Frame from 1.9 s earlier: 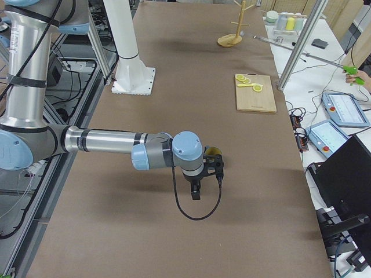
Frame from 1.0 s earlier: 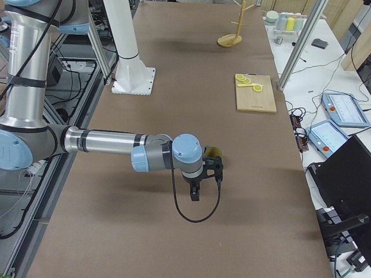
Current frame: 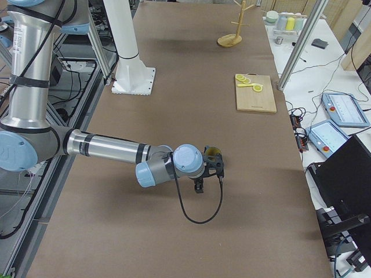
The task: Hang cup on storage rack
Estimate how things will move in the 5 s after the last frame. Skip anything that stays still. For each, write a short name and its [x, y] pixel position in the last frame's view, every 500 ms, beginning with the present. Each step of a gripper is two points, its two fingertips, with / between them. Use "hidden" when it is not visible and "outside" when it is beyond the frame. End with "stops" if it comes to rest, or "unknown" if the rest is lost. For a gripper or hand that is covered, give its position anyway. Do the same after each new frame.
dark teal cup with yellow inside: [212, 158] [212, 158] [212, 158] [212, 158] [212, 155] [215, 136] [209, 105] [200, 92] [192, 79] [189, 76] [188, 77]
robot's left gripper: outside/[208, 0] outside outside outside outside outside outside outside outside outside [216, 6]/[214, 7]
robot's right gripper: [199, 166]/[201, 186] [215, 151]/[217, 169] [219, 152]/[221, 169] [215, 158]/[217, 174] [213, 162]/[215, 171] [217, 146]/[217, 147] [211, 107]/[211, 108] [198, 80]/[198, 80] [190, 78]/[190, 79] [189, 79]/[189, 82] [198, 77]/[196, 87]

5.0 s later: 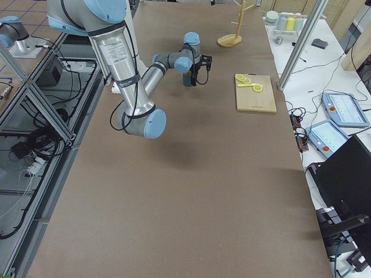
robot's left gripper: [216, 5]/[214, 6] [214, 22]/[210, 22] [205, 41]/[199, 41] [202, 52]/[195, 52] [199, 56]/[189, 57] [195, 60]/[185, 62] [195, 64]/[184, 65] [194, 67]/[184, 68] [192, 70]/[183, 71] [191, 72]/[183, 73] [188, 73]/[185, 73]
robot's right gripper: [196, 76]/[195, 86] [207, 97]/[208, 109] [213, 124]/[215, 138] [217, 143]/[221, 158] stops

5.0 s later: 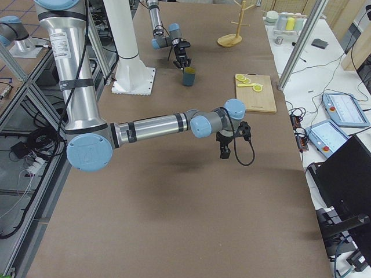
dark teal cup with yellow inside: [188, 76] [201, 63] [213, 49] [226, 35] [241, 18] [246, 12] [245, 12] [243, 13] stops
robot's left gripper: [188, 73]/[185, 74] [191, 69]/[188, 69] [203, 55]/[201, 54] [222, 36]/[222, 34] [240, 16]/[241, 13] [242, 11]/[244, 8] [240, 11]/[242, 8] [239, 10]/[240, 8] stops
robot's right gripper: [218, 142]/[222, 157] [220, 141]/[224, 157] [221, 142]/[225, 158] [223, 142]/[227, 158] [225, 140]/[230, 155] stops

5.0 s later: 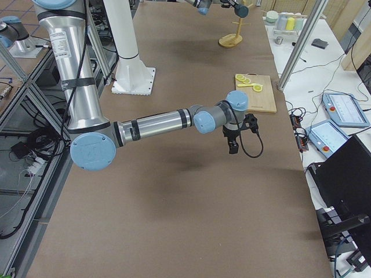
robot's left gripper: [237, 9]/[239, 6] [236, 10]/[240, 5] [233, 10]/[239, 3] [227, 8]/outside [226, 1]/outside outside outside outside/[218, 1] outside/[212, 1] outside/[208, 0] outside/[206, 2]
robot's right gripper: [226, 137]/[231, 153] [226, 137]/[232, 153] [227, 136]/[231, 152] [226, 136]/[231, 152] [226, 137]/[231, 153] [226, 139]/[231, 155] [226, 144]/[230, 160] [226, 152]/[229, 169] [223, 159]/[224, 177] [218, 162]/[219, 180] [218, 161]/[219, 180]

